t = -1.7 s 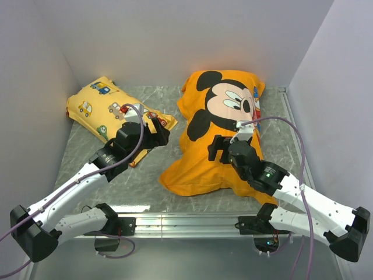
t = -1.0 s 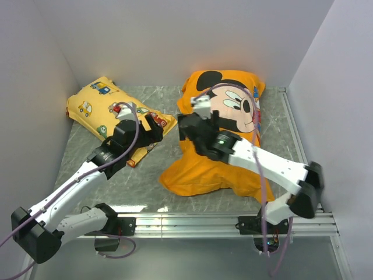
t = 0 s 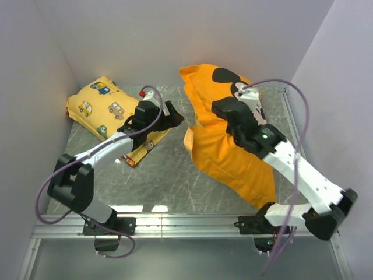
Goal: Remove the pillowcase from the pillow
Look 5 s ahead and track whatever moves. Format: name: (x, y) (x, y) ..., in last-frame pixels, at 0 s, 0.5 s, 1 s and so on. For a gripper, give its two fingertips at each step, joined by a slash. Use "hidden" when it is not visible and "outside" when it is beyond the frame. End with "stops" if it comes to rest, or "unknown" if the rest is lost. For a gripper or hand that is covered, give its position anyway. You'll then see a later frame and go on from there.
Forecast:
orange Mickey Mouse pillowcase: (231, 134) (235, 136) (239, 137) (224, 132) (218, 133) (226, 136) (223, 128) (221, 118) (222, 116) (220, 121) (217, 133)
robot's left gripper: (168, 123)/(183, 118) (178, 102)/(193, 98) (192, 95)/(192, 95) (183, 84)/(183, 84) (198, 115)/(198, 115) (217, 120)/(217, 120) (196, 98)/(196, 98) (198, 93)/(198, 93) (197, 91)/(197, 91) (196, 91)/(198, 90) (196, 97)/(210, 95)
robot's right gripper: (234, 121)/(234, 121) (241, 123)/(241, 123) (241, 124)/(241, 124) (253, 115)/(253, 115) (265, 108)/(265, 108) (267, 104)/(267, 104) (233, 105)/(241, 107) (237, 71)/(258, 77) (196, 131)/(215, 130) (217, 128)/(217, 128) (224, 120)/(224, 120)

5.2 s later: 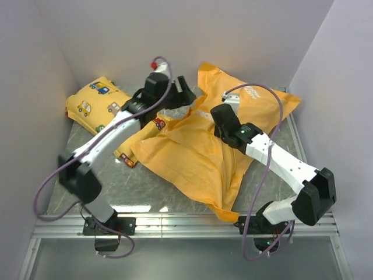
orange Mickey Mouse pillowcase: (217, 138) (217, 138) (217, 138) (222, 135) (225, 132) (227, 128) (227, 126) (229, 121) stops
robot's left gripper: (180, 100)/(195, 97) (145, 142)/(158, 133) (159, 166)/(172, 158) (164, 156)/(166, 155) (162, 141)/(162, 141) (164, 120)/(164, 120) (162, 119)/(163, 119) (160, 114)/(160, 114) (165, 109)/(183, 106) (183, 127)/(203, 127) (190, 127)/(190, 127)
robot's right gripper: (221, 127)/(222, 127) (210, 123)/(228, 122) (187, 152)/(201, 142) (184, 151)/(199, 140) (200, 130)/(200, 130) (191, 123)/(210, 117) (196, 131)/(201, 129) (227, 125)/(227, 125) (211, 129)/(211, 129) (211, 128)/(211, 128) (215, 127)/(215, 127)

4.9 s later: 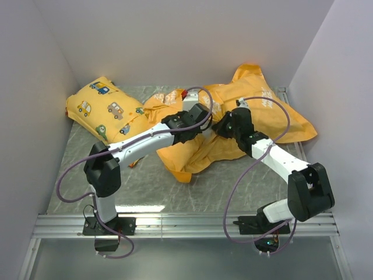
orange Mickey Mouse pillowcase: (227, 122) (231, 120) (232, 119) (231, 120) (231, 120) (231, 120) (230, 120) (230, 120) (230, 120) (231, 118) (234, 117)
white pillow: (223, 124) (226, 122) (226, 122) (225, 123) (225, 123) (225, 123) (224, 123) (224, 123) (224, 122) (227, 120) (231, 118)
robot's left gripper: (192, 126)/(192, 126) (152, 134)/(152, 134) (159, 148)/(159, 148) (164, 149)/(164, 149) (164, 149)/(164, 149) (164, 149)/(164, 149) (162, 144)/(169, 141) (163, 155)/(175, 147) (163, 162)/(175, 152) (174, 160)/(174, 160) (185, 154)/(185, 154)
robot's right gripper: (214, 127)/(214, 127) (225, 128)/(225, 128) (219, 130)/(223, 131) (214, 122)/(228, 125) (175, 131)/(191, 126) (176, 144)/(190, 139) (182, 140)/(182, 140) (181, 139)/(181, 139) (181, 139)/(181, 139) (186, 133)/(186, 133) (200, 125)/(200, 125)

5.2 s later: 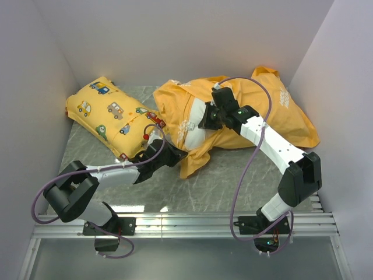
orange Mickey Mouse pillowcase: (235, 117) (235, 116) (235, 117) (237, 120) (237, 121) (239, 120) (240, 119) (240, 119) (242, 120) (242, 119) (238, 122)
white pillow: (233, 117) (233, 116) (230, 117) (231, 124) (230, 126) (231, 125) (232, 125) (231, 125) (231, 125) (229, 125) (224, 127)
robot's left gripper: (186, 155)/(186, 155) (186, 154)/(186, 154) (180, 164)/(180, 164) (178, 148)/(179, 147) (159, 147)/(170, 140) (160, 141)/(174, 135) (166, 135)/(171, 134) (156, 118)/(156, 118) (165, 106)/(172, 103) (163, 101)/(176, 95) (151, 93)/(166, 85)
robot's right gripper: (200, 125)/(200, 125) (199, 121)/(199, 121) (196, 114)/(196, 114) (199, 139)/(199, 139) (197, 149)/(197, 149) (197, 148)/(197, 148) (199, 147)/(199, 147) (210, 149)/(210, 149) (212, 153)/(212, 153) (205, 155)/(205, 155) (195, 150)/(195, 150)

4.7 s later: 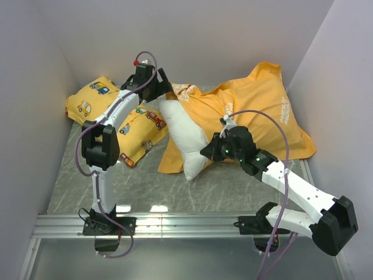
orange Mickey Mouse pillowcase: (242, 119) (234, 125) (233, 124) (233, 124) (233, 123) (235, 121) (236, 119) (235, 117) (231, 116) (222, 122) (218, 127)
white pillow: (229, 125) (220, 128) (218, 125) (218, 124) (218, 122) (219, 120) (219, 118) (215, 114) (204, 111) (195, 123) (195, 135)
robot's left gripper: (157, 97)/(172, 89) (145, 83)/(161, 74) (153, 127)/(170, 119) (169, 149)/(182, 140) (182, 140)/(183, 140) (180, 140)/(181, 140) (180, 130)/(181, 130) (175, 125)/(175, 125) (169, 118)/(169, 118) (157, 137)/(158, 137) (160, 167)/(160, 167)
robot's right gripper: (201, 152)/(201, 152) (190, 147)/(190, 147) (188, 135)/(188, 135) (185, 131)/(185, 131) (186, 132)/(186, 132) (195, 124)/(207, 123) (211, 137)/(227, 138) (213, 135)/(223, 135) (233, 127)/(233, 127) (238, 128)/(242, 130) (189, 118)/(204, 114)

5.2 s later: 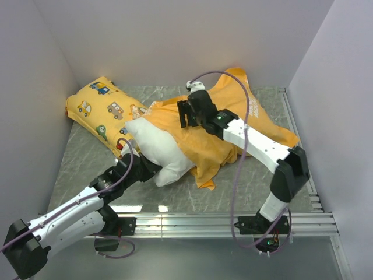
orange Mickey Mouse pillowcase: (219, 128) (229, 134) (238, 136) (241, 137) (240, 138) (241, 143) (243, 144) (241, 145) (230, 142) (224, 136) (224, 134)
white pillow: (196, 136) (200, 138) (202, 144) (201, 148) (202, 148) (204, 155) (205, 158) (202, 154) (191, 149) (185, 136) (185, 134)
robot's left gripper: (160, 168)/(160, 167) (160, 165)/(160, 165) (154, 168)/(167, 163) (156, 128)/(175, 120) (173, 129)/(173, 129) (180, 138)/(180, 138) (179, 141)/(179, 141) (166, 143)/(166, 143) (159, 129)/(159, 129) (158, 107)/(158, 107) (158, 103)/(158, 103)
robot's right gripper: (182, 119)/(198, 115) (229, 102)/(229, 102) (227, 115)/(227, 115) (221, 119)/(221, 119) (219, 119)/(221, 120) (190, 99)/(205, 96) (180, 125)/(182, 124) (219, 106)/(219, 106) (202, 95)/(218, 95) (209, 139)/(227, 137) (213, 150)/(214, 150)

